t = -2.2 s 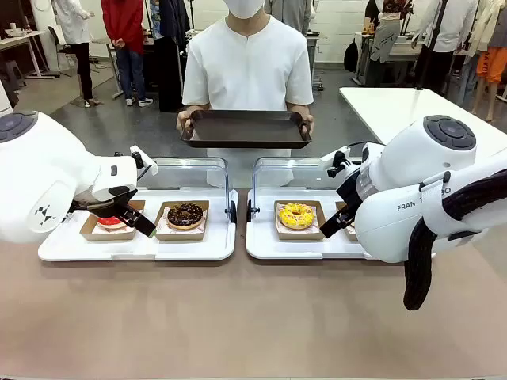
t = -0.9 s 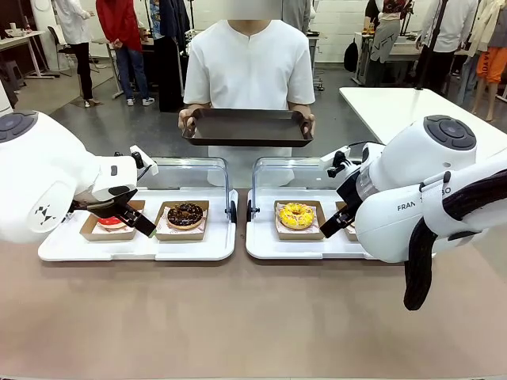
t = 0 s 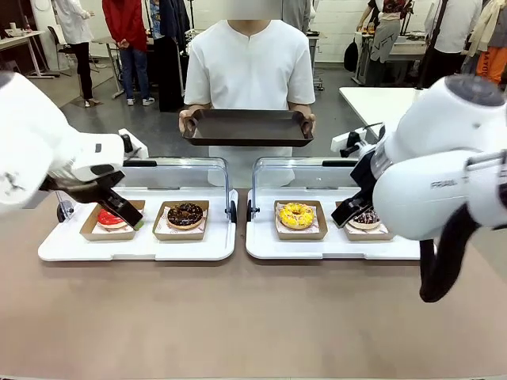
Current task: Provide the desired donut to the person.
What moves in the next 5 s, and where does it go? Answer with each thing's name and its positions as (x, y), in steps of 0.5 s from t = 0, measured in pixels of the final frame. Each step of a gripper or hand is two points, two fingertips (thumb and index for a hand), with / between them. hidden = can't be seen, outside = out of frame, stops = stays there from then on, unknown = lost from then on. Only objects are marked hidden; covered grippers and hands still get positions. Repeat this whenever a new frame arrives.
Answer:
black serving tray with handles: (247, 127) (248, 128) (249, 129) (246, 127) (244, 126) (244, 125) (244, 124) (242, 123) (238, 120) (234, 124) (231, 124)
hand on the left: (193, 115)/(188, 130) (193, 116)/(188, 131) (193, 116)/(188, 131) (191, 115)/(186, 130) (189, 114)/(185, 129) (190, 113)/(186, 128) (192, 113)/(188, 126) (192, 113)/(187, 126) (189, 113)/(183, 127) (187, 116)/(180, 130) (185, 116)/(177, 130)
hand on the right: (305, 116)/(307, 131) (306, 117)/(308, 132) (307, 118)/(308, 132) (305, 117)/(306, 131) (302, 115)/(303, 130) (302, 114)/(303, 129) (302, 114)/(303, 128) (304, 112)/(303, 126) (311, 105)/(303, 123) (345, 82)/(368, 74) (357, 104)/(373, 113)
robot's left gripper: (139, 227)/(113, 208) (99, 208)/(71, 187) (89, 196)/(59, 175) (89, 194)/(67, 176) (39, 162)/(49, 149) (1, 127)/(11, 116) outside outside stops
robot's right gripper: (367, 207)/(337, 224) (418, 192)/(381, 214) (442, 186)/(401, 210) (443, 187)/(409, 205) (488, 150)/(494, 151) outside outside outside outside stops

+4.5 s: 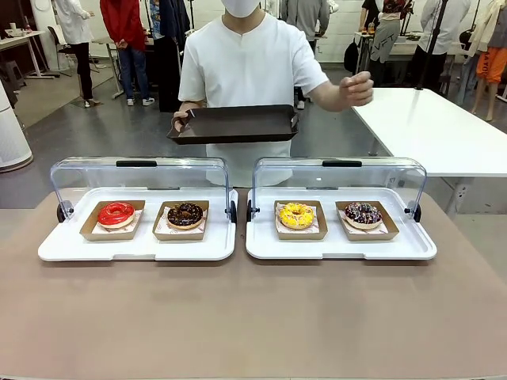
black serving tray with handles: (234, 124) (231, 124) (227, 124) (223, 127) (223, 129) (227, 128) (231, 128) stops
hand on the left: (187, 116)/(180, 130) (185, 116)/(177, 130) (182, 116)/(174, 130) (175, 118)/(168, 132) (175, 120)/(168, 134) (180, 118)/(172, 132) (184, 116)/(177, 131) stops
hand on the right: (345, 82)/(368, 74) (357, 104)/(373, 113) (369, 127)/(378, 152) (366, 128)/(375, 155) (362, 127)/(372, 154) (360, 127)/(369, 154) (358, 127)/(366, 154) (357, 126)/(364, 154) stops
robot's right gripper: outside outside outside outside (464, 148)/(490, 157) (421, 203)/(447, 226) (407, 229)/(427, 258) (405, 229)/(425, 258) (404, 229)/(424, 258) (392, 226)/(406, 252) (383, 219)/(394, 244)

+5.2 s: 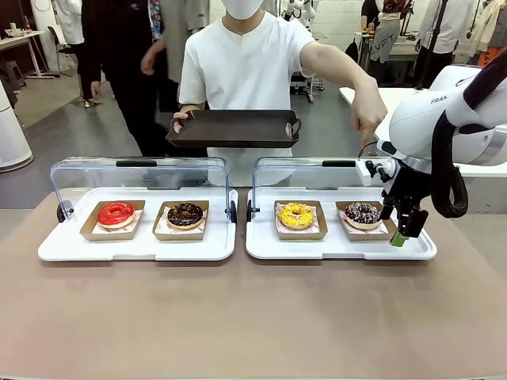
hand on the right: (356, 127)/(363, 152) (356, 127)/(363, 153) (358, 127)/(365, 154) (359, 127)/(366, 154) (359, 127)/(366, 155) (358, 128)/(365, 156) (358, 129)/(365, 156) (350, 129)/(361, 150) (323, 118)/(334, 131) (313, 116)/(321, 131) (304, 114)/(307, 131)
robot's right gripper: (383, 220)/(394, 245) (381, 217)/(392, 242) (384, 224)/(394, 248) (387, 223)/(397, 247) (386, 225)/(396, 248) (383, 225)/(393, 249) (384, 238)/(386, 245) (384, 240)/(385, 244) (384, 241)/(384, 242) (378, 235)/(378, 235) (385, 225)/(386, 226)

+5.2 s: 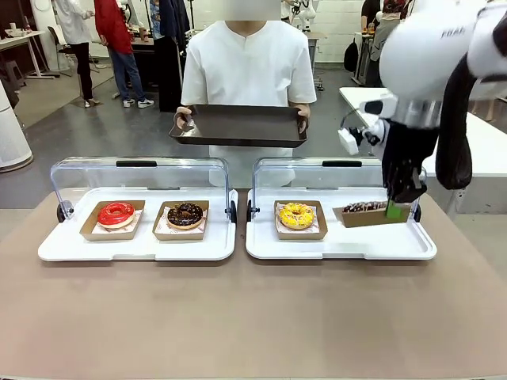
chocolate donut with white sprinkles in a paper box: (372, 214) (368, 161) (365, 143) (365, 143) (364, 143) (363, 141) (346, 131) (319, 115) (303, 108) (300, 113) (295, 120)
black serving tray with handles: (238, 126) (240, 125) (240, 123) (241, 138) (244, 146) (245, 147) (245, 146) stops
hand on the left: (191, 112)/(183, 127) (190, 112)/(183, 127) (185, 111)/(176, 125) (179, 123)/(170, 141) (180, 129)/(170, 149) stops
hand on the right: (300, 113)/(302, 131) (301, 112)/(304, 129) (304, 108)/(309, 125) (309, 120)/(316, 140) (312, 127)/(320, 148) stops
robot's right gripper: (391, 214)/(391, 214) (388, 157)/(388, 157) (385, 142)/(385, 143) (385, 143)/(385, 143) (384, 143)/(385, 143) (384, 143)/(385, 143) (367, 113)/(368, 114) (328, 104)/(328, 104) (314, 106)/(314, 106) (314, 115)/(314, 116) (309, 118)/(309, 119)

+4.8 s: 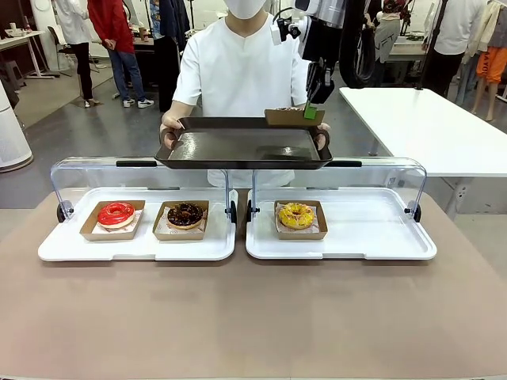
chocolate donut with white sprinkles in a paper box: (295, 117) (296, 125) (298, 132) (298, 137) (299, 143) (296, 145) (293, 142) (292, 130) (293, 126) (294, 130) (295, 131)
black serving tray with handles: (244, 143) (244, 143) (243, 144) (244, 145) (244, 146) (241, 146) (239, 145) (242, 133) (246, 129) (252, 132) (254, 131)
hand on the left: (181, 127)/(170, 146) (181, 127)/(170, 146) (181, 127)/(170, 146) (181, 128)/(171, 147) (181, 129)/(171, 149) (178, 130)/(167, 150) (175, 129)/(164, 149) (181, 119)/(171, 135) (190, 116)/(181, 130) (198, 118)/(191, 133) (201, 119)/(194, 133)
hand on the right: (316, 126)/(321, 146) (315, 125)/(321, 146) (314, 125)/(321, 146) (313, 126)/(321, 147) (312, 127)/(321, 148) (311, 127)/(319, 147) (309, 124)/(317, 144) (308, 116)/(316, 132) (309, 114)/(316, 128) (310, 117)/(315, 131) (311, 118)/(315, 131)
robot's right gripper: (308, 117)/(308, 117) (311, 125)/(312, 125) (312, 134)/(312, 134) (311, 128)/(316, 139) (310, 126)/(317, 140) (311, 124)/(319, 139) (325, 114)/(337, 129) (401, 99)/(418, 118) (422, 123)/(437, 145) (421, 127)/(435, 150) (420, 128)/(435, 150)

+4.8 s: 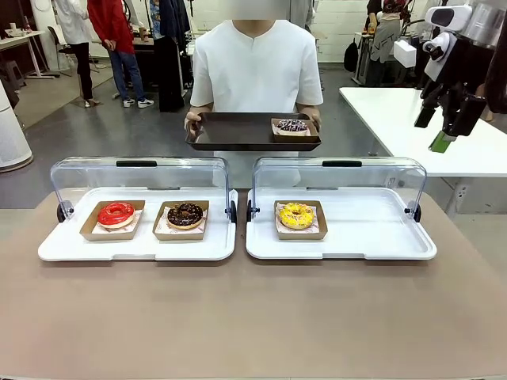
hand on the left: (200, 119)/(193, 133) (201, 119)/(194, 133) (202, 119)/(195, 133) (202, 119)/(195, 133) (203, 120)/(195, 133) (202, 120)/(195, 133) (202, 120)/(194, 134) (176, 108)/(171, 124) (138, 98)/(131, 113) (77, 111)/(51, 107) (86, 136)/(83, 158)
robot's right gripper: (420, 128)/(435, 150) (420, 128)/(435, 150) (420, 128)/(435, 150) (429, 127)/(448, 148) (477, 112)/(499, 132) (486, 130)/(501, 148) (480, 143)/(497, 159) stops

